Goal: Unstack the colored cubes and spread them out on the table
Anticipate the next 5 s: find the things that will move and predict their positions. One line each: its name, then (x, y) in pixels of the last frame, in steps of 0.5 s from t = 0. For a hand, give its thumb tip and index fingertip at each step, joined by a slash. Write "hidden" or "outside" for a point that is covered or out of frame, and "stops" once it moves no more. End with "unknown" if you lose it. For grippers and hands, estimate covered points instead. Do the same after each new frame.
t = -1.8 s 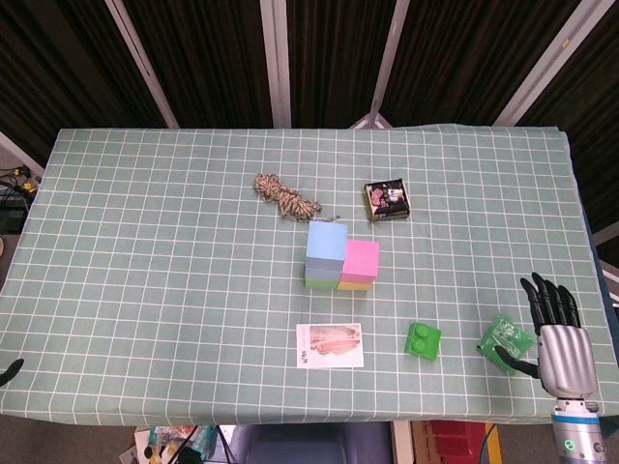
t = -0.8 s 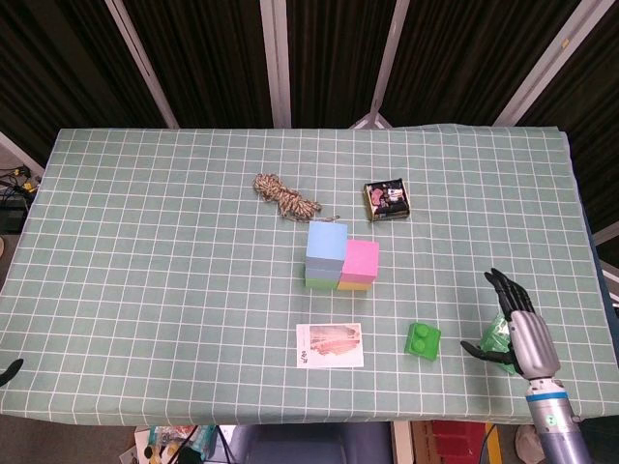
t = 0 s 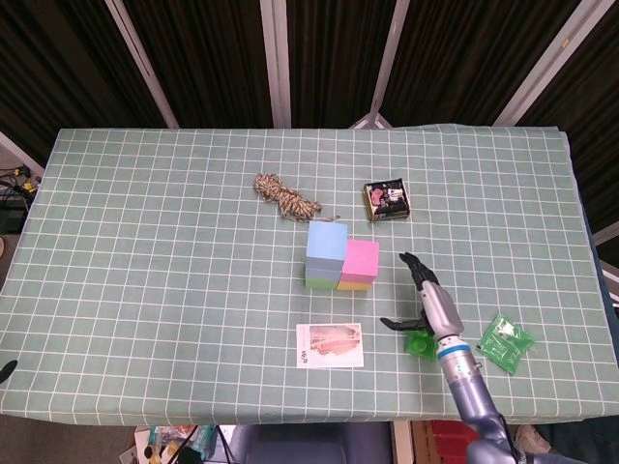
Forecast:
pink cube: (360, 262) (360, 262) (357, 264) (365, 258) (410, 238) (436, 241) (433, 255) (434, 250) (439, 246) stops
yellow cube: (357, 272) (357, 272) (354, 274) (361, 268) (415, 241) (452, 224) (453, 223) (476, 217) (497, 212) (486, 215) (485, 214)
green studded toy brick: (423, 341) (423, 341) (423, 341) (427, 338) (436, 332) (441, 330) stops
left robot hand: (15, 362)/(0, 300) (9, 357)/(0, 296) (7, 353)/(0, 292) stops
right robot hand: (381, 319)/(400, 255) (359, 308)/(382, 250) (350, 295)/(370, 240) (356, 282)/(376, 231) (409, 261)/(426, 207) (446, 246)/(453, 193) (447, 242)/(457, 194) (466, 231)/(499, 189) (487, 226)/(524, 188) (485, 232)/(521, 186) (472, 243)/(504, 185)

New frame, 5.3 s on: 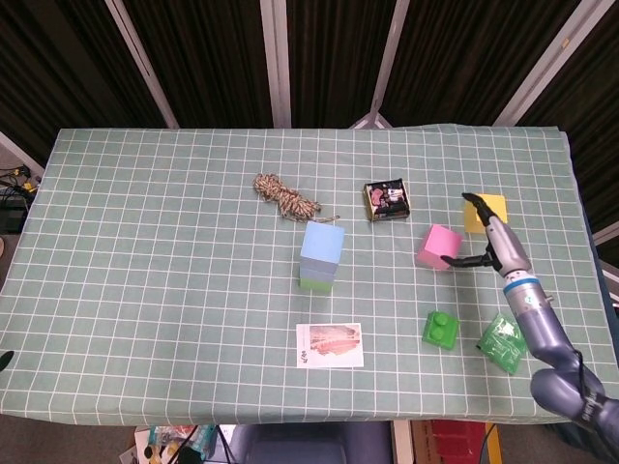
light blue cube: (322, 246) (322, 246) (322, 246) (322, 246) (322, 246) (325, 246) (347, 232) (408, 246) (442, 256) (466, 261) (484, 266)
left robot hand: (12, 353)/(0, 291) (9, 352)/(0, 290) (2, 349)/(0, 288) (0, 348)/(0, 287) (7, 349)/(0, 288) (4, 348)/(0, 287) stops
right robot hand: (442, 257)/(463, 195) (379, 295)/(384, 225) (344, 285)/(354, 215) (320, 270)/(336, 200) (311, 269)/(323, 203) (313, 262)/(324, 208) (335, 247)/(349, 195) (395, 261)/(410, 209) (430, 268)/(446, 219) (455, 271)/(472, 225) (474, 275)/(491, 231)

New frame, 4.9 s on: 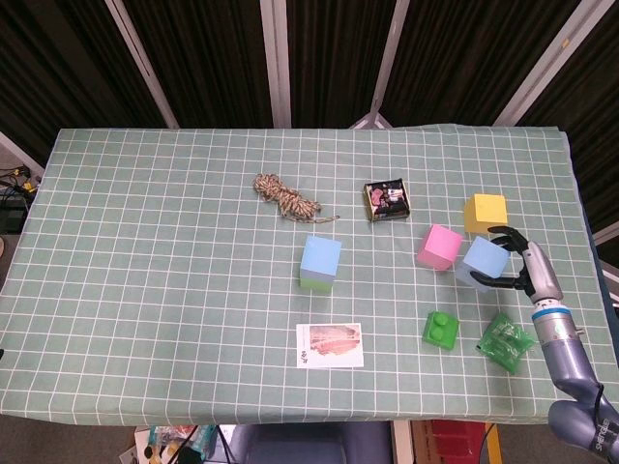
light blue cube: (482, 264) (495, 273) (483, 281) stops
light blue cube: (320, 259) (320, 259) (320, 259) (320, 259) (320, 259) (320, 259) (319, 261) (337, 252) (374, 261) (399, 279) (408, 292)
right robot hand: (471, 274)/(488, 229) (484, 282)/(501, 241) (483, 293)/(500, 245) (433, 283)/(446, 223) (358, 287)/(366, 224) (307, 291)/(316, 229) (305, 276)/(318, 218) (321, 266)/(337, 208) (360, 274)/(378, 217) (385, 294)/(399, 237) (397, 303)/(409, 248)

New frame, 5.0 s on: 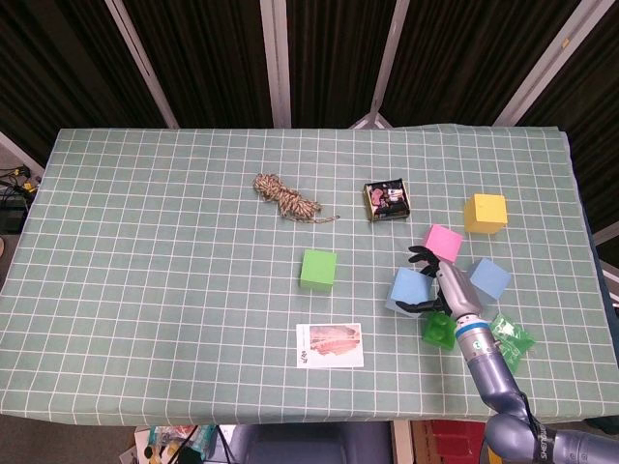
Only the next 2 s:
right robot hand: (397, 303)/(409, 248) (393, 304)/(403, 251) (395, 301)/(406, 245) (439, 304)/(459, 242) (502, 341)/(519, 277)

